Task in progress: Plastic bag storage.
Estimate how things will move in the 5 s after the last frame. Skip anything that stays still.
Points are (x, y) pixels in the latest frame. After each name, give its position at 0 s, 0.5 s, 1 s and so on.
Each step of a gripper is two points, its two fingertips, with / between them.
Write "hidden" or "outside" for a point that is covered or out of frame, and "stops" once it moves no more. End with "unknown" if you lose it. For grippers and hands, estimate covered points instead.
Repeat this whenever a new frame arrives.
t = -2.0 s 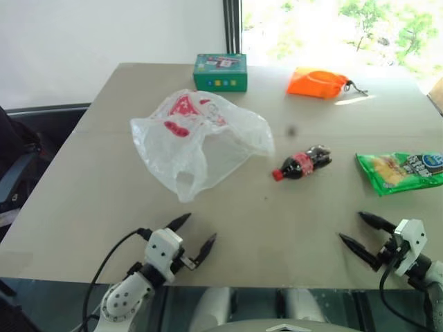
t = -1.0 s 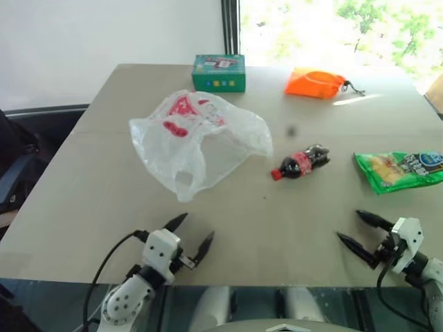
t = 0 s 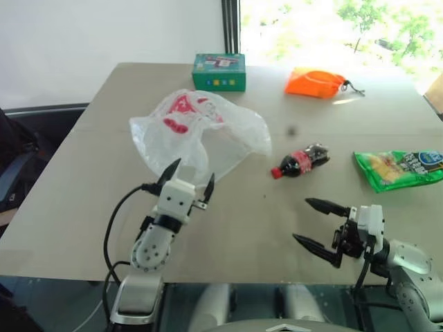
white plastic bag: (199, 140) (199, 140) (199, 138) (193, 138) (187, 139) (188, 139) (194, 144) (192, 145) (190, 148) (192, 149) (199, 143)
small cola bottle: (303, 163) (303, 163) (303, 163) (292, 155) (281, 151) (255, 153) (235, 152) (214, 156) (200, 151) stops
green snack packet: (404, 171) (404, 171) (404, 171) (397, 166) (390, 163) (390, 160) (393, 161) (392, 160) (392, 160) (394, 162) (395, 162)
left gripper: (181, 158)/(213, 173) (174, 160)/(202, 173) (178, 167)/(192, 169) (179, 169)/(189, 169) (177, 167)/(186, 165) (177, 159)/(186, 157) (172, 157)/(178, 154) (185, 156)/(190, 153) (186, 167)/(191, 164) (188, 169)/(193, 166) (190, 165)/(195, 163)
right gripper: (292, 234)/(305, 199) (294, 217)/(308, 184) (303, 180)/(315, 149) (287, 161)/(291, 138) (272, 157)/(275, 136) (247, 158)/(250, 138) (229, 157)/(230, 137) (207, 164)/(209, 145) (235, 159)/(240, 130) (246, 157)/(250, 145) (271, 118)/(274, 114)

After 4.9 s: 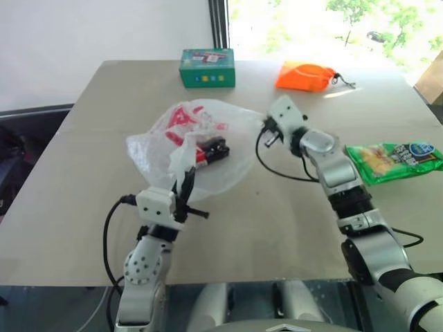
white plastic bag: (194, 147) (220, 130) (241, 140) (240, 143) (242, 142) (241, 142) (243, 141) (243, 142) (241, 142) (238, 141) (236, 142)
green snack packet: (395, 162) (397, 163) (395, 163) (393, 163) (395, 159) (385, 148) (330, 119) (290, 142) (263, 153) (251, 142) (254, 145)
left gripper: (190, 169)/(195, 166) (192, 151)/(197, 149) (203, 151)/(208, 148) (206, 154)/(210, 152) (204, 151)/(210, 149) (202, 149)/(207, 146) (200, 145)/(205, 143) (200, 150)/(204, 147) (202, 153)/(207, 150) (205, 154)/(210, 152) (206, 152)/(210, 149)
right gripper: (263, 123)/(266, 119) (303, 97)/(305, 93) (321, 118)/(350, 101) (380, 187)/(392, 159) (396, 173)/(404, 154) (384, 159)/(390, 148) (326, 137)/(330, 130) (293, 160)/(295, 153) (268, 163)/(270, 155) (251, 147)/(252, 136) (265, 154)/(269, 133)

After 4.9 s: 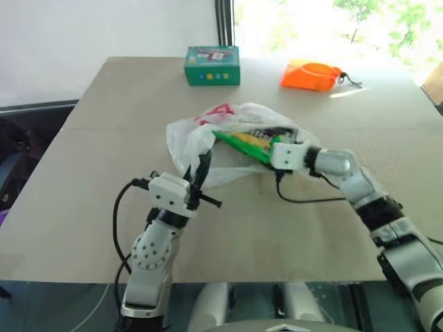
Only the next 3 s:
white plastic bag: (235, 142) (236, 142) (237, 141) (237, 117) (241, 78) (247, 92) (240, 127)
small cola bottle: hidden hidden hidden hidden (228, 124) (239, 118) hidden
green snack packet: (255, 145) (253, 146) (252, 146) (245, 126) (245, 93) (260, 102) (263, 128)
left gripper: (206, 152)/(210, 149) (206, 151)/(210, 149) (206, 151)/(210, 148) (183, 93)/(189, 91) (148, 7)/(154, 4) (154, 60)/(172, 65) (170, 169)/(200, 186)
right gripper: (262, 154)/(265, 131) (280, 156)/(285, 140) (299, 158)/(305, 149) (316, 108)/(322, 103) (338, 20)/(342, 15) (341, 75)/(349, 66) (320, 190)/(336, 173)

